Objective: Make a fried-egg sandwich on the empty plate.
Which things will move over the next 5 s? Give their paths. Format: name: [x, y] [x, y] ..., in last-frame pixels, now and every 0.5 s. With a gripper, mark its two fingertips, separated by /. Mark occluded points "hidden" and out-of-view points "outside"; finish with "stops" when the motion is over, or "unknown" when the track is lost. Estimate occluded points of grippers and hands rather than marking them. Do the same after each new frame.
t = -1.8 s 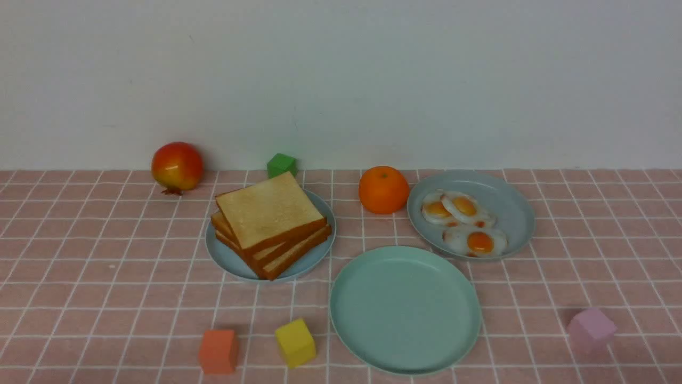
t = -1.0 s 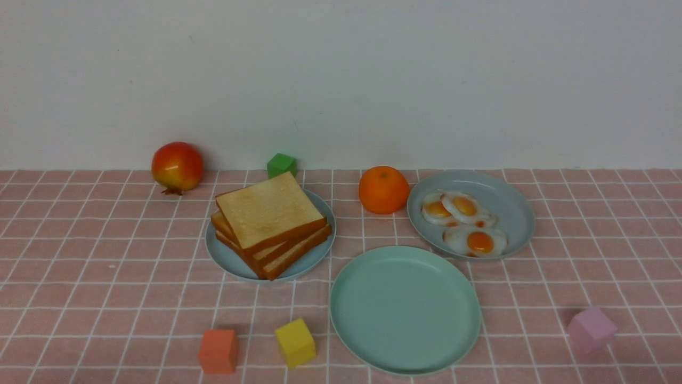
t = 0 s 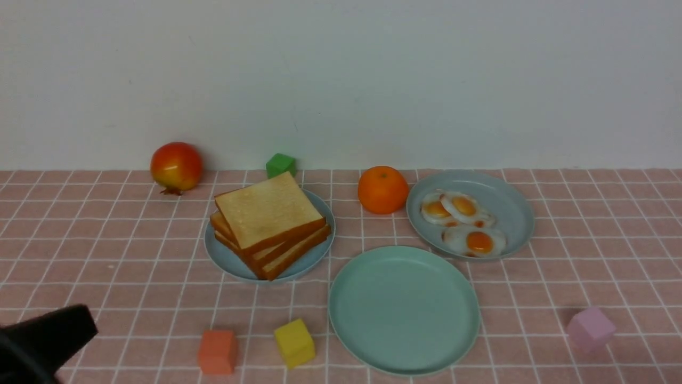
toast slice: [270, 212] [270, 212] [270, 212] [270, 212] [270, 212] [270, 212] [270, 208] [290, 180] [360, 244] [417, 301] [410, 303]
robot's left gripper: [73, 323]/[74, 323] [201, 275]/[202, 275] [230, 272]/[231, 272] [285, 247]/[286, 247] [262, 233]/[268, 238] [257, 225]/[274, 242] [266, 235]/[270, 239] [290, 202]/[293, 204] [397, 305]/[399, 308] [417, 330]/[419, 333] [411, 328]/[413, 331]

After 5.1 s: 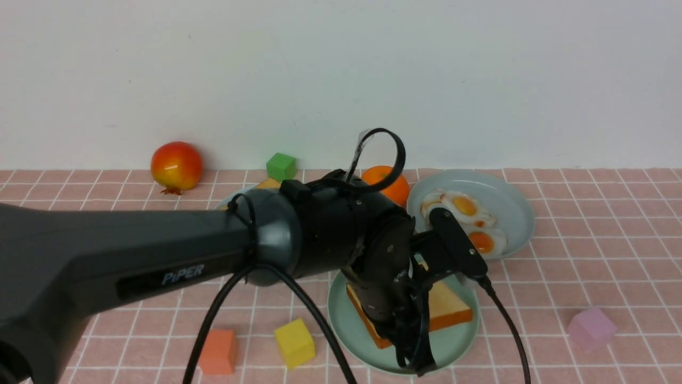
fried egg: [467, 208] [467, 208] [467, 208] [467, 208] [467, 208] [465, 208] [464, 208] [469, 205] [463, 196] [435, 270] [421, 298]
robot's left gripper: [409, 328]/[412, 332] [395, 318]/[416, 346] [343, 172]/[344, 172] [149, 343]/[150, 344] [169, 346]/[170, 347] [172, 342]/[173, 343] [170, 340]/[171, 341] [170, 340]/[171, 341] [164, 377]/[165, 378] [150, 364]/[151, 365] [150, 364]/[151, 365]
robot's right gripper: outside outside outside [511, 214]/[519, 212] [464, 208]/[485, 204] [430, 201]/[460, 196] [427, 206]/[452, 198] [440, 201]/[448, 198] [443, 144]/[449, 142] [397, 288]/[403, 283] [385, 289]/[391, 283]

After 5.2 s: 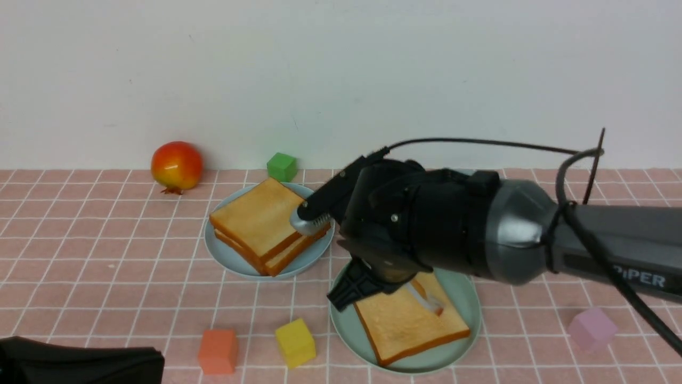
fried egg: [421, 292] [420, 298] [419, 304] [412, 316] stops
toast slice: [267, 219] [267, 219] [267, 219] [267, 219] [267, 219] [267, 219] [267, 219] [267, 218] [293, 223] [424, 261] [421, 293]
robot's left gripper: [150, 364]/[151, 365] [150, 366]/[151, 367] [151, 366]/[152, 367] [152, 370]/[153, 372] [253, 330]/[254, 331] [283, 242]/[288, 244] [270, 229]/[296, 246] [266, 240]/[282, 254] [272, 239]/[275, 241] [404, 292]/[406, 297] [413, 325]/[415, 329]
robot's right gripper: [383, 276]/[388, 271] [377, 276]/[382, 271] [377, 301]/[389, 289] [356, 305]/[387, 282] [554, 257]/[555, 256] outside outside outside outside outside outside

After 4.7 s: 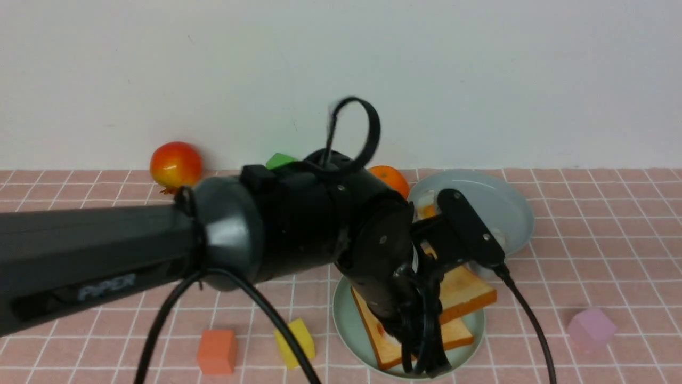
toast slice: [430, 287] [415, 298] [413, 302] [412, 307] stops
robot's left gripper: [423, 321]/[425, 325] [406, 327]/[408, 331] [405, 339]/[407, 342] [403, 334]/[409, 349] [402, 330]/[412, 352] [404, 331]/[417, 357] [404, 236]/[408, 240] outside outside outside outside

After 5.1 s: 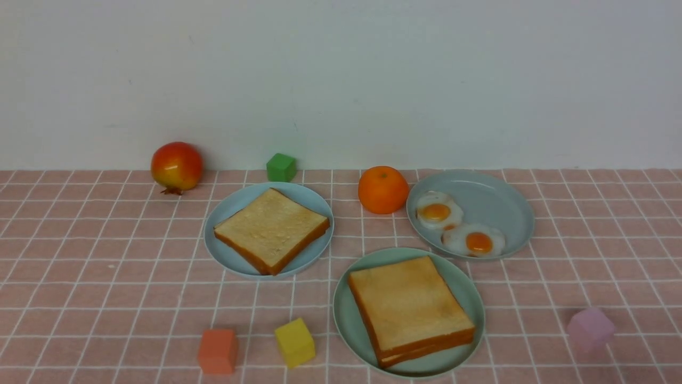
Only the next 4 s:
robot's left gripper: outside outside outside outside [62, 371]/[63, 372] outside stops

